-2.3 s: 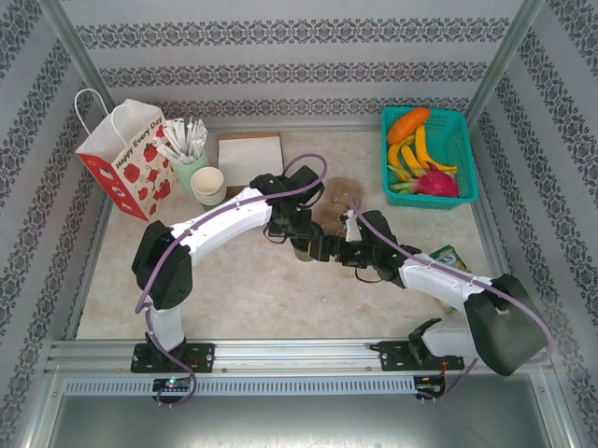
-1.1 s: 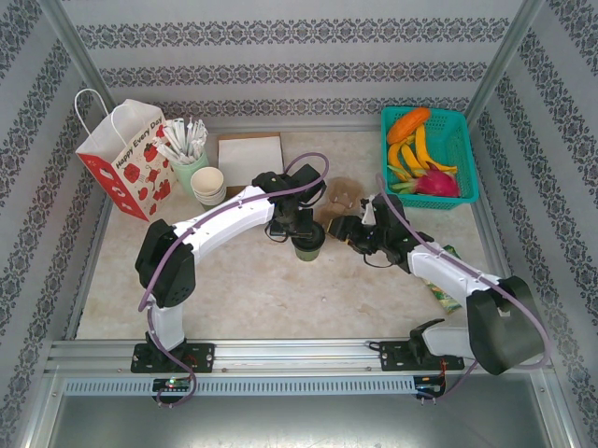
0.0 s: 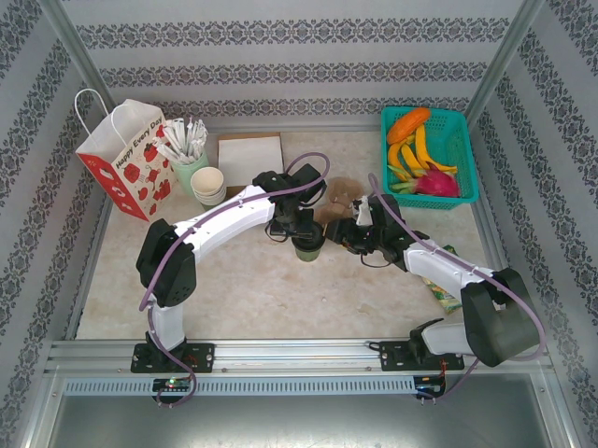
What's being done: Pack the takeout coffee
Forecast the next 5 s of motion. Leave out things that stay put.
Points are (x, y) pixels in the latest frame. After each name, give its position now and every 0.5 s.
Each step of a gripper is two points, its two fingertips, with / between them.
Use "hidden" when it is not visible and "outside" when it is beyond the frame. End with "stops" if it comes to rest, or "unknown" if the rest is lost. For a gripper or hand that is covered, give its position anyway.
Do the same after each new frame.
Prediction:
green coffee cup with black lid: (307, 242) (307, 242) (306, 242) (309, 245) (309, 246) (308, 246) (308, 246) (310, 246) (307, 226) (302, 202) (298, 177)
robot's left gripper: (297, 235)/(298, 235) (297, 234)/(298, 234) (293, 235)/(294, 236) (298, 237)/(300, 237) (294, 238)/(300, 238) (269, 230)/(294, 229) (238, 253)/(270, 241) (247, 253)/(278, 242) (241, 247)/(272, 235) (200, 233)/(231, 216) (162, 233)/(192, 209)
robot's right gripper: (323, 233)/(332, 239) (323, 234)/(333, 240) (319, 232)/(334, 239) (315, 232)/(331, 238) (314, 235)/(330, 242) (312, 237)/(334, 244) (300, 238)/(328, 239) (298, 242)/(326, 240) (296, 238)/(320, 236) (295, 196)/(318, 198) (287, 165)/(310, 169)

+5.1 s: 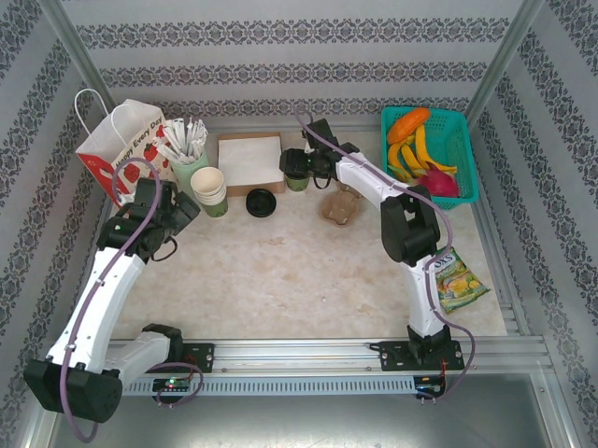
red and white paper bag: (129, 161) (129, 161) (129, 161) (129, 161) (128, 164) (126, 181) (147, 206) (184, 229) (247, 248) (261, 253) (262, 253)
robot's left gripper: (159, 233)/(188, 208) (135, 222)/(161, 193) (95, 200)/(115, 165) (89, 174)/(102, 142) (103, 168)/(105, 165) (81, 182)/(82, 181) (82, 209)/(82, 208) (138, 224)/(139, 224) (206, 238)/(210, 235) (198, 220)/(235, 218) (235, 179)/(257, 207)
robot's right gripper: (286, 165)/(309, 169) (286, 158)/(314, 163) (317, 158)/(348, 163) (349, 180)/(382, 183) (354, 177)/(388, 181) (355, 175)/(389, 180) (355, 178)/(388, 184) (350, 188)/(381, 194) (339, 195)/(365, 187) (341, 205)/(359, 189) (341, 207)/(354, 187)

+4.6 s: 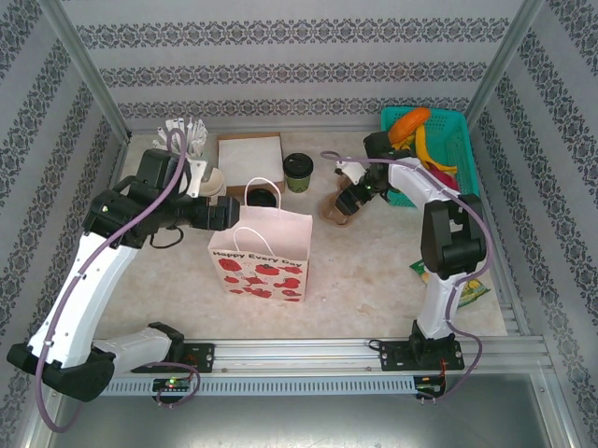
red and white paper bag: (262, 253) (262, 253) (262, 253) (265, 248) (268, 247) (272, 245) (276, 243) (279, 243) (282, 244) stops
brown pulp cup carrier: (346, 198) (346, 198) (346, 198) (344, 201) (344, 205) (352, 205) (363, 204) (350, 173) (324, 156) (299, 171) (294, 196)
robot's left gripper: (198, 206)/(235, 211) (242, 182)/(258, 212) (251, 189)/(260, 213) (251, 206)/(252, 210) (240, 220)/(241, 221) (242, 220)/(243, 221) (248, 218)/(248, 218) (252, 219)/(252, 219) (257, 217)/(257, 217) stops
robot's right gripper: (341, 207)/(358, 190) (340, 207)/(353, 187) (340, 210)/(352, 190) (343, 212)/(351, 197) (339, 209)/(344, 203) (344, 225)/(351, 222) (360, 211)/(368, 208) (358, 165)/(365, 165) (314, 155)/(319, 156) (301, 171)/(306, 173) (299, 197)/(306, 198)

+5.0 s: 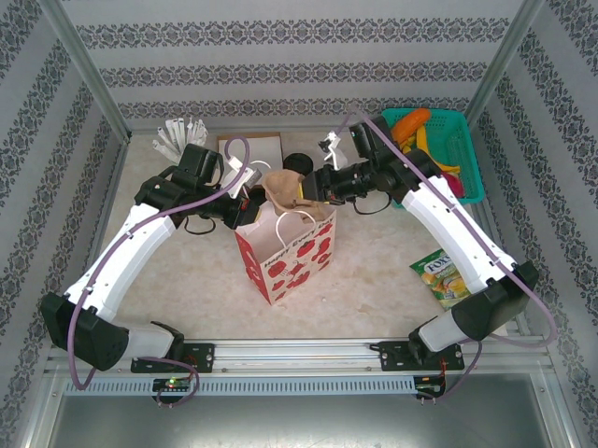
red and white paper bag: (286, 245) (289, 245) (291, 243) (294, 242) (295, 243) (296, 244) (298, 245) (298, 245) (297, 243) stops
brown pulp cup carrier: (294, 196) (293, 210) (293, 213) (295, 213) (295, 213) (295, 213) (296, 214) (296, 216) (294, 219) (292, 223) (293, 232)
robot's left gripper: (259, 213)/(260, 214) (261, 214)/(262, 214) (245, 210)/(258, 224) (265, 222)/(282, 246) (287, 209)/(299, 228) (300, 230)/(300, 231) (307, 256)/(307, 257) (291, 220)/(290, 265) (254, 172)/(276, 193) (279, 162)/(280, 162) (275, 155)/(276, 156)
robot's right gripper: (299, 196)/(305, 198) (300, 212)/(309, 212) (302, 211)/(310, 210) (302, 211)/(311, 210) (302, 210)/(312, 209) (303, 210)/(312, 209) (302, 211)/(312, 211) (305, 215)/(315, 214) (306, 214)/(315, 211) (298, 220)/(307, 215) (301, 234)/(309, 229)

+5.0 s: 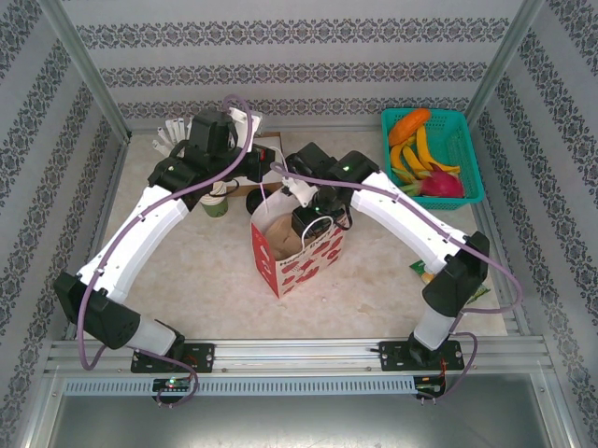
robot's left gripper: (275, 156)/(275, 156) (277, 154)/(282, 156) (247, 181)/(269, 213) (280, 223)/(292, 254) (334, 270)/(333, 275) (332, 273)/(330, 281) (298, 237)/(302, 278) (229, 215)/(263, 233) (219, 234)/(255, 232) (230, 235)/(263, 230) (241, 232)/(272, 228)
robot's right gripper: (302, 233)/(309, 228) (301, 241)/(308, 237) (299, 245)/(307, 241) (296, 242)/(304, 238) (293, 239)/(302, 237) (296, 239)/(304, 237) (297, 244)/(305, 241) (298, 243)/(306, 240) (296, 246)/(308, 240) (286, 246)/(311, 233) (296, 246)/(306, 239)

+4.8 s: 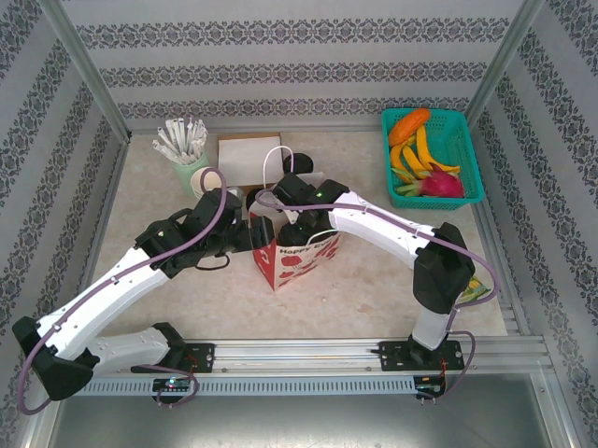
red and white paper bag: (293, 231) (295, 225) (295, 226) (298, 220) (298, 219) (303, 227) (301, 233) (294, 201) (292, 197) (297, 204) (304, 211)
brown pulp cup carrier: hidden (295, 233) (296, 235) (299, 232) (299, 232) hidden hidden (292, 199) (293, 204) (296, 209) (300, 214)
robot's left gripper: (240, 235)/(269, 230) (232, 225)/(264, 220) (239, 227)/(271, 223) (240, 227)/(272, 223) (236, 223)/(268, 218) (215, 218)/(250, 210) (199, 216)/(234, 204) (220, 216)/(255, 207) (231, 210)/(265, 204) (258, 195)/(272, 193) (264, 195)/(265, 195)
robot's right gripper: (291, 245)/(308, 235) (299, 250)/(304, 247) (300, 256)/(305, 253) (297, 248)/(303, 245) (293, 251)/(304, 244) (286, 241)/(303, 228) (283, 221)/(303, 203) (286, 200)/(309, 176) (288, 205)/(313, 185) (298, 203)/(324, 182) (332, 192)/(363, 170)

